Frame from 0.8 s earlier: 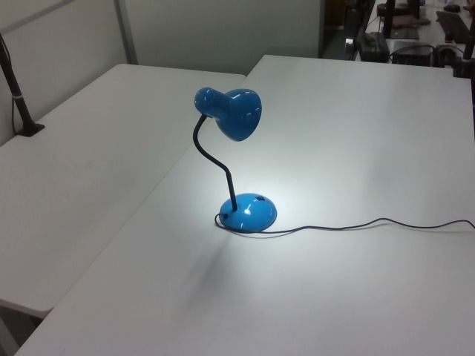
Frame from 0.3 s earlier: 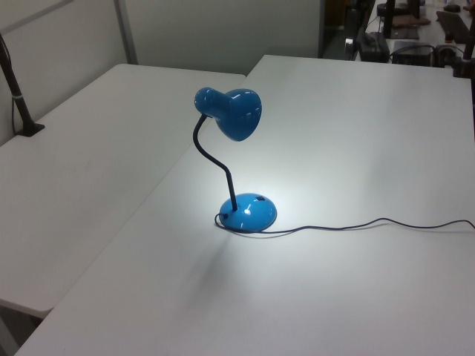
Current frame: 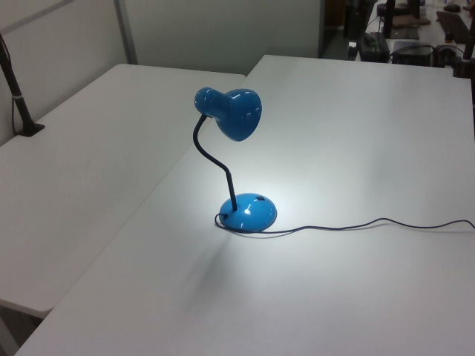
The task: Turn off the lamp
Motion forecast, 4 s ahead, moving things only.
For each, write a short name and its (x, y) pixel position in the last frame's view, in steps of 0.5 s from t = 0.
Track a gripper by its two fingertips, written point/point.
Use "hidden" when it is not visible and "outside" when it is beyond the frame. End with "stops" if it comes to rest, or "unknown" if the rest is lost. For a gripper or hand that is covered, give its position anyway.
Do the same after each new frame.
gripper: (357, 43)/(351, 55) (338, 89)/(342, 102) (297, 154)/(297, 154) (271, 186)/(270, 186) (266, 194)/(266, 194) (264, 196)/(264, 196) (264, 197)/(264, 197) (266, 199)/(266, 199) (328, 149)/(327, 154)

